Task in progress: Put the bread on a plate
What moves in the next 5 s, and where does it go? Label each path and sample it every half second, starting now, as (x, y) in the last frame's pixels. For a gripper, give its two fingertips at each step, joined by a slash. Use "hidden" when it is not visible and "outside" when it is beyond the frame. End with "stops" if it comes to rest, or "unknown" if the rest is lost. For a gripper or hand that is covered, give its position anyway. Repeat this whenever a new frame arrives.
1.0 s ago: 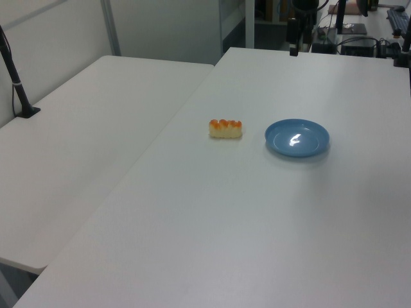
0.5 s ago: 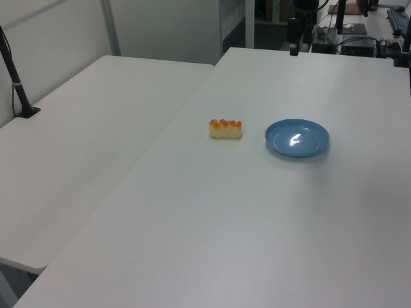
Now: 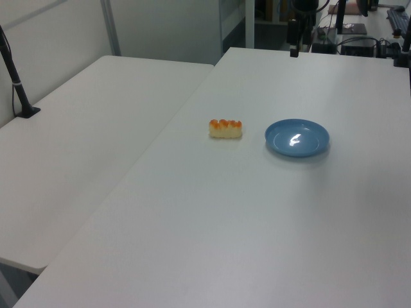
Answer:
orange-topped bread loaf: (225, 129) (225, 129) (225, 129) (225, 129) (225, 129) (225, 129) (225, 129) (226, 127) (223, 107) (247, 100) (273, 109)
gripper: (305, 45)/(294, 57) (294, 52)/(285, 65) (271, 68)/(264, 81) (251, 84)/(244, 98) (241, 100)/(234, 115) (236, 116)/(229, 130) (232, 124)/(226, 139) (231, 125)/(226, 135) (229, 106)/(224, 116) (250, 94)/(245, 104) (281, 109)/(277, 119)

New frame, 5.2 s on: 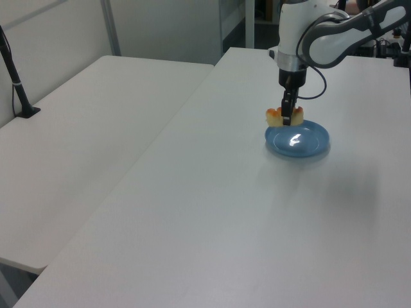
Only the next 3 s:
orange-topped bread loaf: (284, 117) (290, 127) (290, 139) stops
gripper: (290, 114)/(286, 124) (296, 124)/(292, 135) (295, 131)/(289, 146) (298, 123)/(291, 138) (307, 84)/(297, 97) (313, 43)/(300, 55) (313, 43)/(300, 55)

